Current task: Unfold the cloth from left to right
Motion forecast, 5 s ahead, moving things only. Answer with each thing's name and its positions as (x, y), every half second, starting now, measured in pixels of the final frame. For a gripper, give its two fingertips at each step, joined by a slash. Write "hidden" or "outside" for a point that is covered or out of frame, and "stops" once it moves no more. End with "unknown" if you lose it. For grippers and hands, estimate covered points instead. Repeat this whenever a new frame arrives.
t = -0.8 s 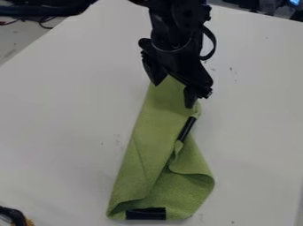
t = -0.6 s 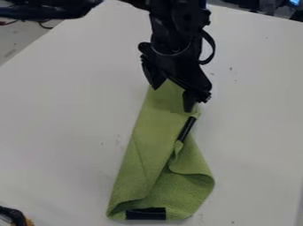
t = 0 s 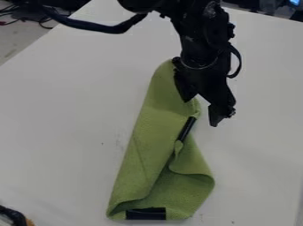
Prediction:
black robot gripper: (186, 102)/(214, 126) (194, 114)/(220, 137) (185, 121)/(210, 144) (174, 126)/(200, 149) (174, 134)/(192, 150) (183, 140)/(190, 145) (185, 140)/(193, 145) (182, 136)/(199, 149) (183, 132)/(208, 152) (191, 133)/(216, 154) (192, 137)/(211, 152)

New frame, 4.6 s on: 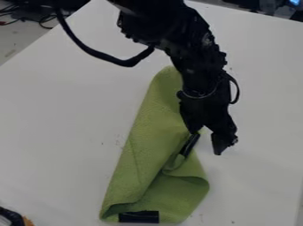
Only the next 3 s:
green cloth with black tape: (156, 155) (157, 155) (157, 155) (172, 150) (195, 141) (214, 134) (217, 131)
black robot gripper: (192, 134)/(217, 155) (192, 138)/(209, 151) (191, 141)/(201, 148) (207, 138)/(214, 141) (235, 130)/(241, 133) (256, 123)/(264, 127) (256, 124)/(268, 129)

